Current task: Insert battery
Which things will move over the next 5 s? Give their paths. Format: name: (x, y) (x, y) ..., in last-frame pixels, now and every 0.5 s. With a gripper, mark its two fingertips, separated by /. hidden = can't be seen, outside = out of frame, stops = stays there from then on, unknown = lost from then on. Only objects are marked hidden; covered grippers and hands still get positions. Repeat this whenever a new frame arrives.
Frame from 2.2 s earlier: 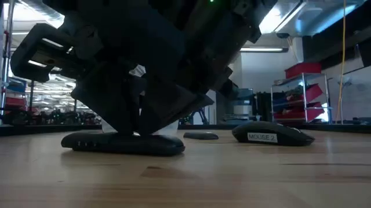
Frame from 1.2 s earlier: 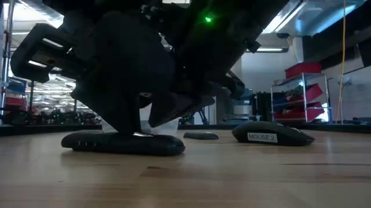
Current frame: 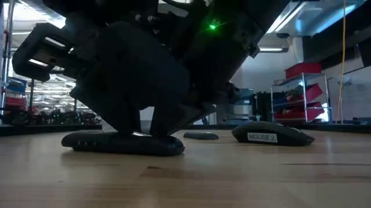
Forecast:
black battery cover: (201, 136) (201, 136) (201, 136) (201, 136) (201, 136) (201, 136) (199, 137) (196, 140) (193, 142) (188, 143) (183, 143)
left gripper: (125, 135)/(136, 132) (120, 131)/(139, 130) (117, 128)/(134, 127) (124, 131)/(133, 130) (127, 132)/(134, 131) (112, 115)/(117, 114) (84, 110)/(90, 109) (56, 118)/(64, 116) (28, 126)/(38, 124) (90, 103)/(94, 102) (163, 124)/(167, 121)
right gripper: (154, 136)/(163, 135) (152, 133)/(160, 132) (153, 116)/(158, 116) (158, 97)/(163, 98) (159, 95)/(163, 95) (186, 94)/(190, 95) (199, 106)/(206, 106) (191, 126)/(201, 124) (183, 146)/(197, 142) (188, 142)/(204, 138) (183, 129)/(210, 127)

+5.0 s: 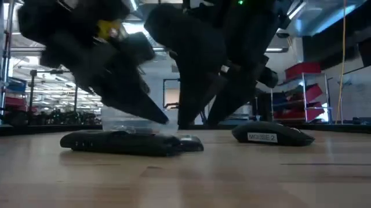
black battery cover: (183, 143) (191, 143) (199, 144) (206, 144) stops
clear plastic container: (140, 122) (140, 122) (139, 122) (138, 122) (137, 121) (141, 121) (141, 122) (142, 122) (138, 120) (132, 116) (136, 118)
left gripper: (163, 124)/(167, 121) (162, 119)/(166, 116) (161, 115)/(164, 112) (161, 115)/(165, 112) (164, 128)/(174, 124) (142, 112)/(174, 114) (129, 94)/(159, 96) (151, 123)/(157, 119) (162, 127)/(169, 123) (171, 137)/(172, 133) (176, 128)/(172, 123)
right gripper: (183, 129)/(210, 127) (200, 139)/(220, 137) (218, 149)/(230, 148) (233, 158)/(240, 158) (238, 162)/(246, 164) (237, 161)/(246, 164) (237, 161)/(246, 164) (232, 160)/(241, 163) (229, 158)/(236, 162) (230, 154)/(237, 159) (231, 153)/(238, 157)

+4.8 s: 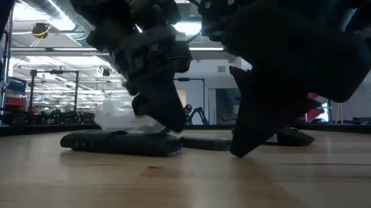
clear plastic container: (134, 118) (139, 118) (135, 117) (126, 117) (123, 121) (136, 121) (170, 121) (184, 117) (192, 118) (190, 122) (194, 122)
left gripper: (179, 132)/(167, 130) (172, 122)/(179, 113) (177, 137)/(183, 130) (179, 124)/(186, 116) (125, 107)/(129, 105) (72, 111)/(76, 109) (112, 133)/(117, 132) (142, 137)/(150, 134) (166, 138)/(174, 134) (172, 125)/(176, 122) (162, 116)/(165, 113)
right gripper: (233, 153)/(240, 157) (228, 153)/(235, 157) (222, 151)/(227, 154) (223, 152)/(229, 156) (225, 153)/(232, 156) (226, 153)/(233, 156) (227, 153)/(234, 155) (224, 150)/(231, 153) stops

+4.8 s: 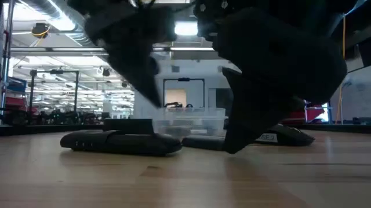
black battery cover: (209, 143) (209, 143) (209, 143) (209, 143) (219, 144) (229, 144) (239, 144) (242, 147) (249, 144) (252, 148) (249, 149)
clear plastic container: (189, 122) (200, 122) (205, 122) (210, 122) (212, 122) (213, 122) stops
black computer mouse: (272, 134) (272, 134) (272, 134) (272, 134) (271, 131) (269, 128) (267, 125) (271, 134) stops
left gripper: (158, 107)/(161, 105) (167, 128)/(172, 125) (174, 136)/(179, 133) (181, 143)/(187, 140) (187, 146)/(194, 142) (194, 148)/(200, 143) (201, 150)/(207, 144) (204, 149)/(210, 137) (213, 145)/(220, 124) (216, 142)/(220, 122) (216, 141)/(221, 122)
right gripper: (226, 150)/(233, 153) (224, 149)/(230, 153) (231, 149)/(237, 153) (238, 149)/(244, 153) (250, 150)/(252, 151) (263, 151)/(259, 149) (276, 153)/(267, 147) (243, 155)/(242, 146) (237, 155)/(239, 146) (274, 159)/(266, 148) (265, 159)/(264, 148)

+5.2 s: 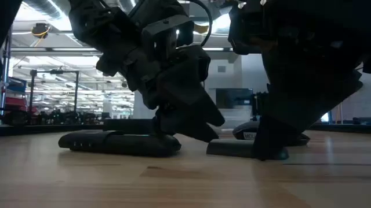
black battery cover: (248, 149) (248, 149) (242, 148) (214, 140) (186, 132) (162, 128) (161, 135) (183, 143) (188, 145) (168, 136) (157, 132)
left gripper: (216, 140)/(222, 122) (208, 148)/(215, 132) (203, 147)/(213, 131) (181, 143)/(195, 130) (158, 138)/(177, 128) (134, 134)/(152, 128) (124, 117)/(131, 115) (85, 106)/(90, 105) (51, 130)/(59, 128) (47, 142)/(56, 140) (51, 143)/(60, 141)
right gripper: (261, 159)/(263, 148) (302, 137)/(288, 131) (300, 167)/(288, 153) (259, 157)/(257, 149) (219, 148)/(226, 144) (183, 138)/(199, 136) (173, 131)/(190, 130) (184, 124)/(198, 123) (223, 151)/(234, 146) (206, 154)/(220, 150) (178, 135)/(196, 135)

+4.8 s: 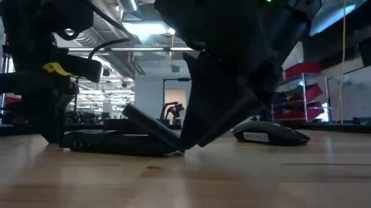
black TV remote: (119, 144) (119, 144) (119, 144) (122, 144) (122, 145) (122, 145) (123, 146) (126, 149) (124, 150) (119, 150) (115, 150)
black battery cover: (156, 128) (159, 138) (159, 138) (157, 138) (151, 139) (143, 140) (137, 141) (128, 143) (117, 144) (106, 144) (97, 142)
left gripper: (51, 143)/(60, 141) (51, 143)/(60, 141) (51, 143)/(60, 141) (53, 143)/(62, 140) (55, 143)/(64, 140) (57, 143)/(66, 139) (59, 143)/(68, 139) (62, 143)/(70, 139) (65, 143)/(73, 139) (67, 142)/(76, 138) (68, 141)/(78, 138)
right gripper: (184, 148)/(201, 146) (168, 114)/(188, 118) (187, 131)/(203, 128) (161, 127)/(180, 129) (147, 127)/(166, 130) (135, 127)/(154, 132) (128, 128)/(147, 134) (116, 122)/(138, 131) (115, 125)/(140, 132) (125, 136)/(151, 139) (134, 143)/(160, 145)

